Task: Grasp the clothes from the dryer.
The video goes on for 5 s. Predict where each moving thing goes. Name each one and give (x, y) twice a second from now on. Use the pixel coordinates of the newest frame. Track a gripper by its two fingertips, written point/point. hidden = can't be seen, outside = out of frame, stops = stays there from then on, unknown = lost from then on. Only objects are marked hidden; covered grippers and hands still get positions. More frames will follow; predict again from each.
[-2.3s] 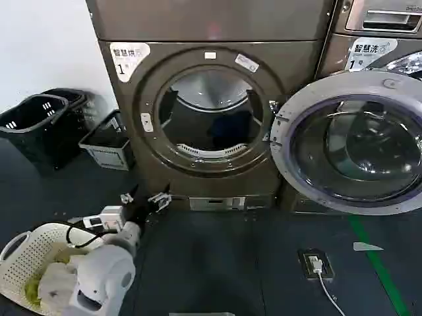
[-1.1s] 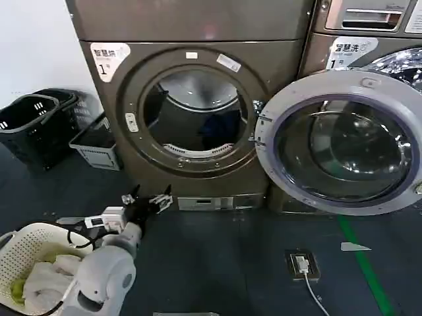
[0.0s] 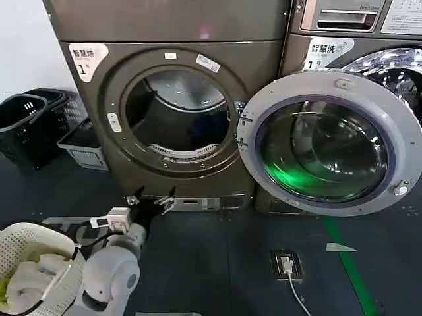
dark blue garment: (209, 130) (208, 131) (207, 132) (205, 135) (205, 138) (206, 141) (205, 146) (205, 151) (205, 157) (204, 164) (203, 173)
black two-finger gripper: (144, 186)/(175, 186) (145, 185)/(176, 185) (146, 184)/(176, 184) (147, 182)/(178, 183) (148, 181)/(179, 182) (149, 180)/(179, 181) (149, 180)/(179, 181) (149, 180)/(179, 181) (150, 179)/(180, 181) stops

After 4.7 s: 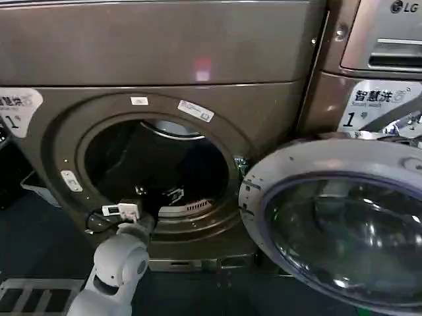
dark blue garment: (204, 167) (202, 176) (200, 191) stops
black two-finger gripper: (152, 177)/(183, 179) (152, 178)/(183, 180) (152, 177)/(183, 180) (159, 172)/(188, 174) (168, 158)/(195, 161) (177, 148)/(202, 153) (183, 147)/(206, 153) (184, 150)/(206, 158) (185, 155)/(206, 164) (186, 162)/(205, 171) (185, 176)/(203, 182)

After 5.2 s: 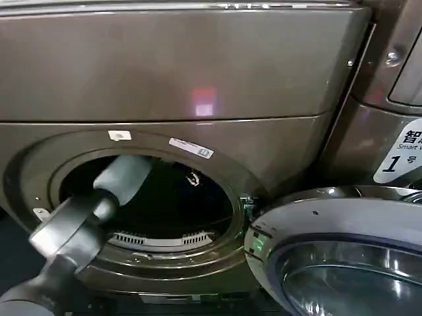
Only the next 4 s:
black two-finger gripper: (183, 184)/(202, 188) (185, 192)/(201, 192) (186, 200)/(199, 197) (187, 201)/(197, 197) (189, 197)/(195, 195) (190, 185)/(195, 184) (191, 176)/(195, 176) (191, 171)/(195, 172) (190, 170)/(194, 171)

